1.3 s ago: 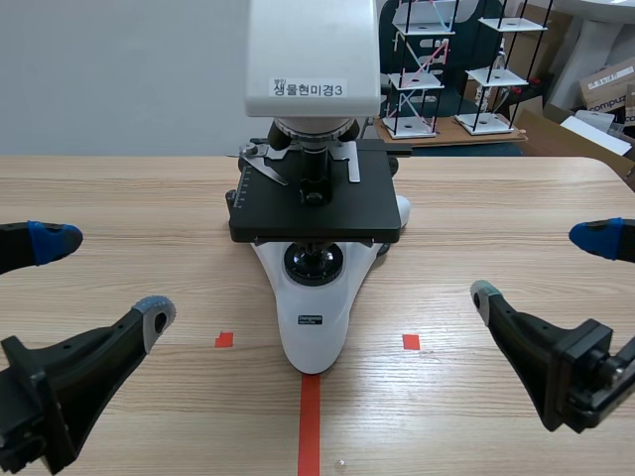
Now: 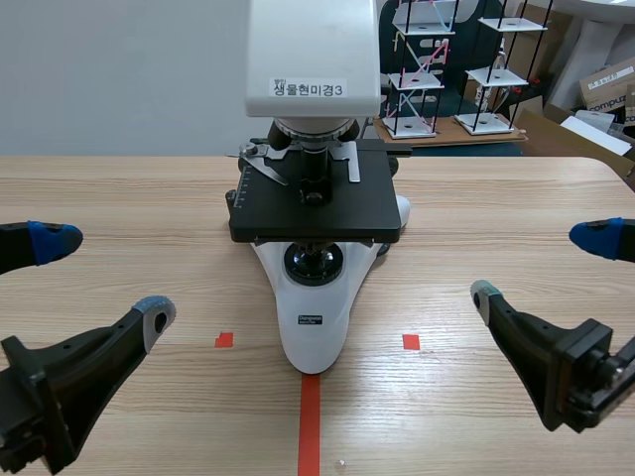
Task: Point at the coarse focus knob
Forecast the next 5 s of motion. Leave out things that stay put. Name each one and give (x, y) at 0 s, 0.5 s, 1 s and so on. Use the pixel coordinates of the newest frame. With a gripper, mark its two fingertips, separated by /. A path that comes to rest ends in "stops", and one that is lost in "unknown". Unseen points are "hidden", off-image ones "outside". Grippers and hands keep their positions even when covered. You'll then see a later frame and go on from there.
right gripper: (573, 235)/(477, 287) (573, 235)/(477, 287) (566, 240)/(484, 285) (560, 246)/(491, 284) outside outside outside outside (480, 2)/(478, 8) (468, 15)/(466, 21) (452, 32)/(450, 38)

